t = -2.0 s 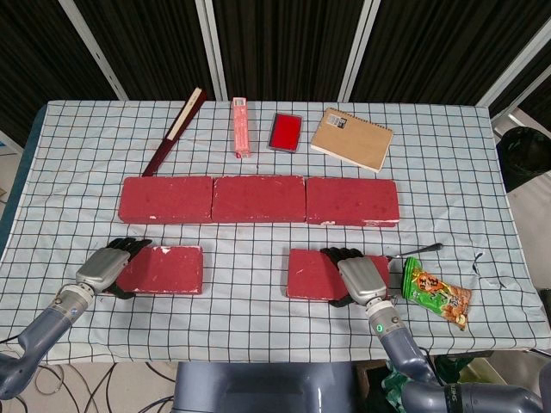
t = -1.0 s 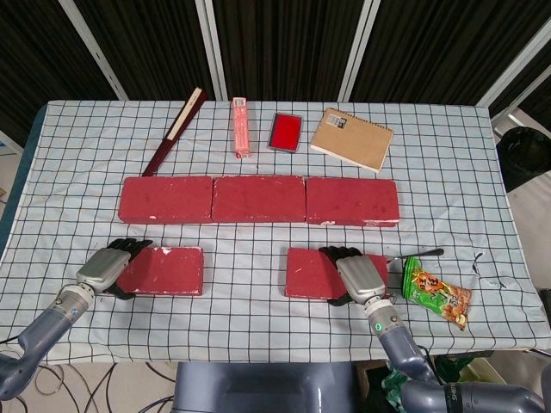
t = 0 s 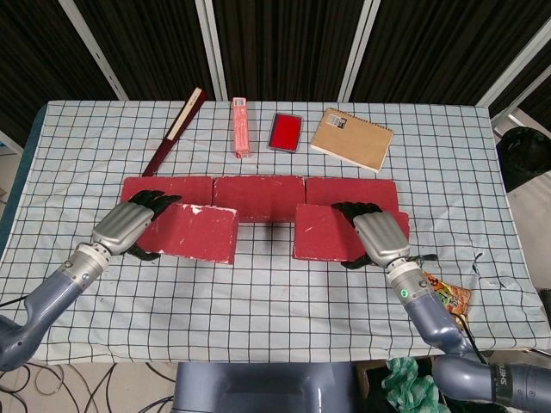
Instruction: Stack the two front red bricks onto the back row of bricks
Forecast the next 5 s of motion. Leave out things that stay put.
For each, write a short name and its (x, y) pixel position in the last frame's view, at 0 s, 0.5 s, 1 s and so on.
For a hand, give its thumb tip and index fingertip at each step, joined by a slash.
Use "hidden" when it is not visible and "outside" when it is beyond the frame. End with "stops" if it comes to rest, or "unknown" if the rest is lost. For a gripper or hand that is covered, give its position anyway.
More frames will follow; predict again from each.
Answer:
red brick with white chips: (184, 231) (192, 201) (196, 188) (195, 189) (202, 191) (209, 192) stops
red brick: (352, 234) (353, 209) (337, 198) (325, 193) (320, 192) (317, 191) (310, 192) stops
left robot hand: (159, 256)/(181, 197) (170, 227)/(188, 170) (175, 214)/(191, 158) (176, 214)/(191, 159) (184, 215)/(198, 162) (191, 215)/(206, 162) (191, 214)/(206, 161) (190, 214)/(204, 163) (191, 214)/(206, 163) stops
right robot hand: (342, 263)/(332, 206) (343, 236)/(333, 181) (329, 224)/(318, 171) (317, 218)/(308, 167) (313, 216)/(303, 165) (309, 215)/(299, 165) (303, 216)/(293, 167) stops

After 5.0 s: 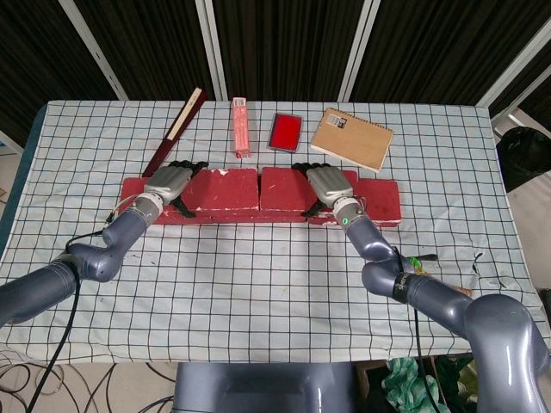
right robot hand: (301, 214)/(292, 167) (301, 214)/(292, 167) (300, 214)/(292, 167) (301, 215)/(292, 167) (301, 215)/(292, 167) (300, 217)/(290, 167) (298, 218)/(287, 166) (298, 217)/(287, 165) (299, 217)/(287, 164) (299, 219)/(287, 165) (299, 213)/(289, 156)

